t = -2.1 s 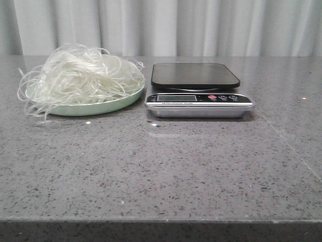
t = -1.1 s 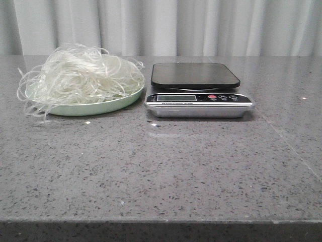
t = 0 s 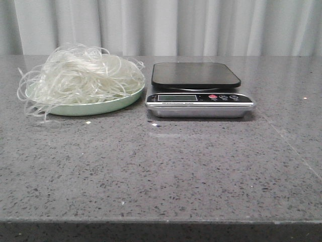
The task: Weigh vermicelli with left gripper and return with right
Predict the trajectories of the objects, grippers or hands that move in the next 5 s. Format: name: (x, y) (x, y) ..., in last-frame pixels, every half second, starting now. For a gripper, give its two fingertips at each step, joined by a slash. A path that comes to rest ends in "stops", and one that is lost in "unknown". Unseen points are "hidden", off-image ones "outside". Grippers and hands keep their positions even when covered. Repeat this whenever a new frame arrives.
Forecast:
white vermicelli bundle: (83, 78) (83, 78) (83, 79) (88, 76) (113, 44) (166, 52) (189, 58) stops
left gripper: outside outside (49, 37)/(90, 35) (69, 64)/(105, 65) (110, 17)/(132, 18) (155, 24)/(175, 25) (171, 33)/(198, 31) (165, 26)/(204, 19) outside outside outside

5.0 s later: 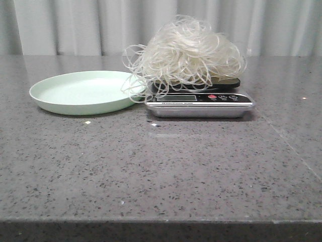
white vermicelli bundle: (188, 55) (188, 55) (188, 55) (188, 55) (188, 58) (187, 62) (174, 49) (108, 30) (71, 74) (69, 76) (69, 76)
right gripper: outside outside outside outside outside (175, 50)/(208, 47) (165, 25)/(188, 23) outside (72, 52)/(101, 56) outside outside

